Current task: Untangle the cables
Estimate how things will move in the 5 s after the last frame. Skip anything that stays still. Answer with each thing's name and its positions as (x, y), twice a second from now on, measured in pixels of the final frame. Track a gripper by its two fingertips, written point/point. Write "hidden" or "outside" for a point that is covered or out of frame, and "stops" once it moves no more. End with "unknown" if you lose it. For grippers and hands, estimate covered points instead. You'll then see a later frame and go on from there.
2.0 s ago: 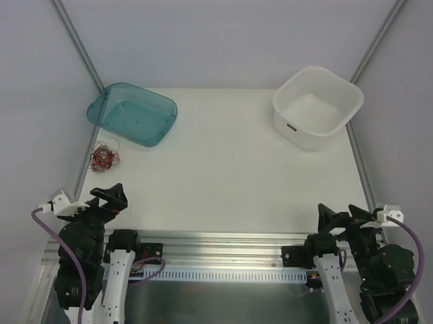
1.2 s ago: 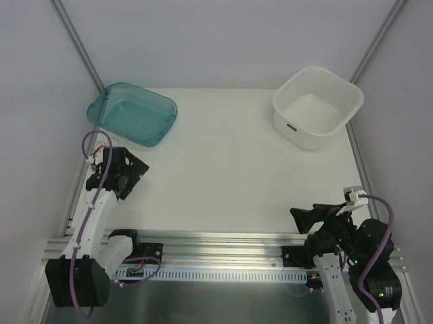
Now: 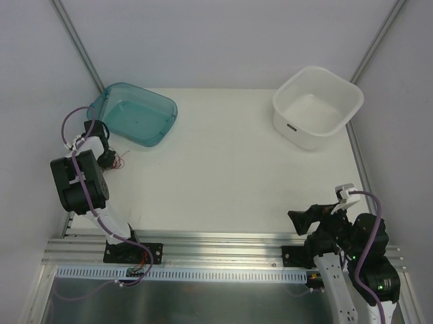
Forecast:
tangled bundle of red and black cables: (110, 160) (161, 171) (224, 187) (235, 197) (239, 201) (239, 201) (239, 201) (242, 199) (252, 193) (242, 196) (239, 197)
thin black cable: (110, 160) (161, 171) (224, 187) (235, 197) (239, 201) (239, 201) (239, 201) (242, 199) (252, 193) (242, 196) (239, 197)
thin black cable: (110, 160) (161, 171) (224, 187) (235, 197) (239, 201) (239, 201) (239, 201) (242, 199) (252, 193) (242, 196) (239, 197)
robot's left gripper: (109, 168)/(110, 166) (158, 182)/(159, 181) (215, 194)/(216, 195) (220, 199)/(233, 204) (214, 209)/(226, 210) (219, 209)/(230, 209) (220, 209)/(231, 209) (220, 209)/(231, 209) (218, 202)/(231, 203) (214, 204)/(226, 204) (218, 209)/(229, 208)
robot's right gripper: (290, 211)/(312, 206) (286, 205)/(307, 201) (268, 199)/(285, 199) (254, 198)/(270, 200) (251, 197)/(263, 199) (253, 196)/(261, 196) (254, 195)/(257, 195) (250, 181)/(250, 181) (257, 161)/(257, 161) (252, 187)/(254, 187) (254, 192)/(272, 192)

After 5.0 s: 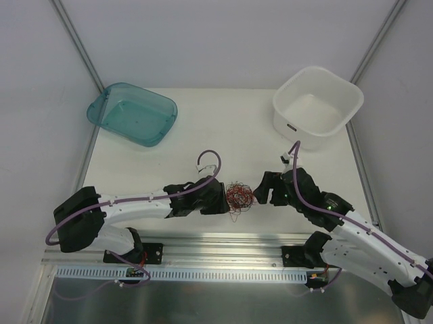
tangled bundle of red and black cables: (239, 197) (237, 197) (236, 198) (236, 197) (240, 193) (246, 186) (243, 185) (245, 184) (267, 184) (272, 178) (274, 175)
thin black cable: (239, 197) (237, 197) (236, 198) (236, 197) (240, 193) (246, 186) (243, 185) (245, 184) (267, 184) (272, 179) (274, 177)
thin black cable: (239, 197) (237, 197) (236, 198) (236, 197) (240, 193) (246, 186) (243, 185) (245, 184) (267, 184) (272, 179) (274, 177)
robot's left gripper: (219, 208)/(229, 208) (222, 204)/(226, 203) (221, 204)/(224, 204) (224, 205)/(228, 205) (228, 204)/(229, 204) (205, 193)/(206, 193) (216, 187)/(227, 190) (223, 188)/(223, 188) (184, 174)/(185, 174) (143, 172)/(144, 172) (142, 184)/(143, 184)
robot's right gripper: (254, 192)/(272, 192) (247, 190)/(265, 189) (241, 193)/(258, 191) (237, 199)/(250, 197) (242, 196)/(242, 196) (262, 184)/(262, 184) (253, 187)/(253, 187) (256, 186)/(257, 186) (282, 188)/(283, 188) (300, 181)/(300, 181) (294, 176)/(295, 176)

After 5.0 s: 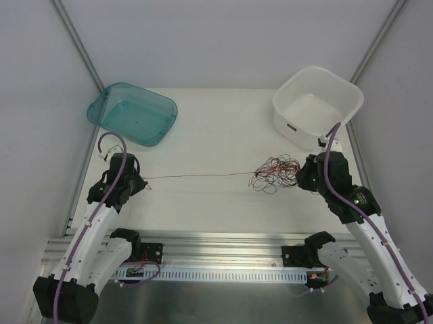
tangled bundle of red and black cables: (275, 173) (261, 200) (261, 200) (259, 201) (257, 200) (264, 193) (283, 178) (294, 175) (272, 198) stops
thin black cable: (275, 175) (261, 200) (261, 200) (259, 201) (257, 200) (244, 188) (210, 167) (155, 167) (167, 153) (164, 109) (138, 103)
thin black cable: (275, 175) (261, 200) (261, 200) (259, 201) (257, 201) (263, 194) (282, 179) (293, 176) (269, 198) stops
robot's left gripper: (141, 182)/(142, 182) (157, 196)/(177, 188) (203, 190)/(223, 190) (233, 187)/(250, 189) (248, 191)/(249, 191) (219, 174)/(220, 173) (165, 159)/(166, 159) (141, 168)/(142, 167) (152, 147)/(152, 147) (145, 95)/(146, 95) (126, 90)/(127, 90)
robot's right gripper: (298, 175)/(299, 175) (267, 193)/(283, 193) (265, 194)/(278, 194) (262, 198)/(270, 198) (262, 197)/(267, 197) (273, 194)/(273, 194) (300, 176)/(300, 176) (302, 168)/(302, 168) (270, 191)/(287, 195) (271, 189)/(291, 191) (273, 195)/(294, 196)

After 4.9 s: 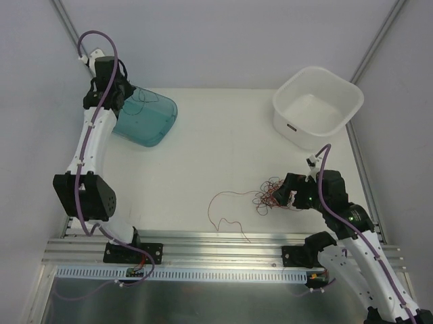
tangled bundle of red and black cables: (272, 198) (272, 198) (272, 198) (244, 193) (240, 191) (240, 190) (238, 179) (237, 164) (235, 158) (212, 155) (198, 164)
thin black cable: (139, 102) (135, 109) (131, 117) stops
thin black cable: (269, 198) (269, 198) (269, 198) (242, 194) (237, 193) (237, 192) (236, 182) (236, 169) (235, 164) (221, 166) (242, 168)
robot's left gripper: (127, 88)/(128, 88) (118, 111)/(137, 98) (167, 160)/(187, 156) (176, 187)/(195, 187) (207, 180)/(227, 184) (228, 188)/(242, 192) (233, 180)/(234, 180) (230, 166)/(230, 166) (229, 163)/(230, 163) (202, 160)/(202, 159) (184, 173)/(185, 173)
robot's right gripper: (274, 194)/(294, 195) (274, 197)/(295, 199) (272, 191)/(290, 194) (240, 193)/(252, 189) (256, 185)/(272, 183) (260, 192)/(276, 194) (251, 193)/(263, 195) (244, 189)/(252, 189) (236, 184)/(242, 184) (253, 182)/(253, 182) (285, 165)/(285, 165)

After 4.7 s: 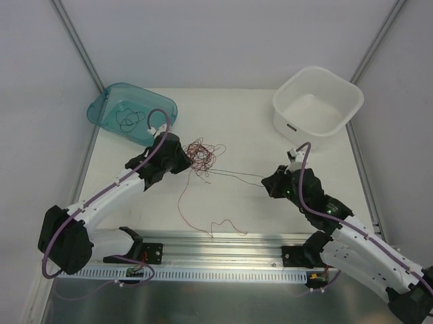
tangled bundle of red and black cables: (200, 158) (197, 167) (194, 175) (203, 177) (208, 178) (208, 178) (207, 178) (206, 176) (202, 169) (195, 167) (194, 168)
thin black cable: (225, 171) (249, 166) (274, 161) (255, 192) (249, 190) (243, 192) (238, 194) (238, 194) (238, 191) (257, 179) (271, 175)
robot's left gripper: (191, 162)/(192, 161) (187, 174)/(188, 173) (185, 183)/(186, 182) (193, 181)/(196, 180) (194, 180)/(213, 176) (185, 189)/(202, 186) (188, 191)/(202, 188) (192, 186)/(202, 182) (191, 173)/(192, 173) (181, 170)/(182, 169) (187, 177)/(192, 174)
robot's right gripper: (263, 180)/(263, 180) (291, 159)/(291, 159) (327, 141)/(327, 141) (279, 191)/(293, 191) (249, 186)/(266, 185) (228, 185)/(245, 183) (218, 186)/(231, 186) (221, 184)/(221, 184) (223, 182)/(223, 182) (267, 168)/(267, 168) (270, 183)/(270, 183)

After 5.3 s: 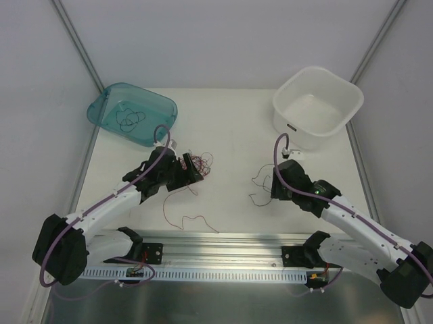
thin black cable: (265, 185) (265, 185) (258, 186) (251, 187) (229, 190) (216, 192) (213, 192) (211, 186) (206, 147) (155, 103) (145, 118)
robot's left gripper: (186, 183)/(202, 177) (188, 187)/(206, 182) (187, 191)/(205, 187) (188, 195)/(207, 192) (198, 188)/(217, 183) (204, 189)/(222, 184) (214, 186)/(221, 183) (215, 182)/(216, 182) (199, 142)/(200, 142) (146, 94)/(146, 93) (127, 104)/(138, 94)
robot's right gripper: (273, 189)/(284, 189) (266, 190)/(290, 189) (260, 191)/(276, 187) (258, 190)/(258, 190) (229, 193)/(229, 193) (216, 198)/(216, 198) (213, 198)/(213, 198) (212, 203)/(221, 194) (241, 201)/(258, 185) (254, 203)/(274, 189) (251, 208)/(271, 194)

